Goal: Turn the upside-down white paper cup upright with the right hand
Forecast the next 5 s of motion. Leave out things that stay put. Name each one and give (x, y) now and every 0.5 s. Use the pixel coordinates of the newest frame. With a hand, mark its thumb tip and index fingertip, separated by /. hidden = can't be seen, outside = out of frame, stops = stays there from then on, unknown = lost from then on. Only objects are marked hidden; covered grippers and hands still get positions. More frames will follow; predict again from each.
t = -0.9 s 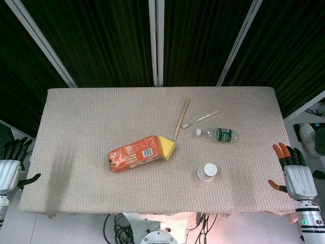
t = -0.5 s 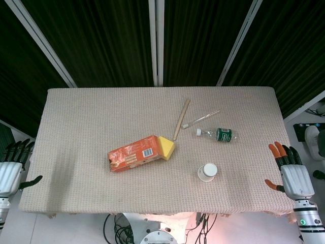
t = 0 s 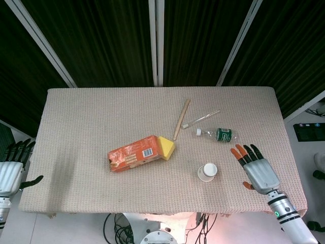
white paper cup: (207, 172) (207, 172) (207, 172) (207, 172) (207, 170) (208, 164) (212, 163) (209, 158) (207, 154) stops
right robot hand: (243, 183)/(232, 149) (216, 180)/(199, 156) (209, 179)/(189, 157) (209, 177)/(201, 166) (210, 175)/(203, 163) (208, 171)/(207, 157) (210, 170)/(211, 155) (218, 171)/(217, 139) (222, 167)/(212, 134) (203, 168)/(191, 136) (202, 166)/(196, 143)

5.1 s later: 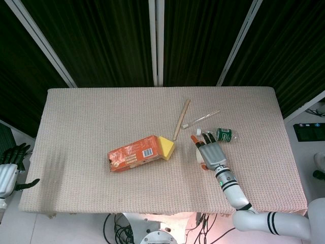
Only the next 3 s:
white paper cup: (207, 155) (206, 155) (199, 156) (209, 165) (211, 170) (215, 172) (215, 172)
left robot hand: (39, 179)/(30, 145) (40, 180)/(31, 145) (43, 179)/(35, 145) (44, 178)/(37, 144) (44, 178)/(37, 144) (44, 177)/(36, 143) (42, 175)/(34, 140)
right robot hand: (202, 166)/(197, 145) (201, 163)/(197, 145) (196, 163)/(197, 146) (207, 174)/(206, 156) (209, 180)/(208, 162) (219, 183)/(221, 148) (240, 181)/(242, 148)

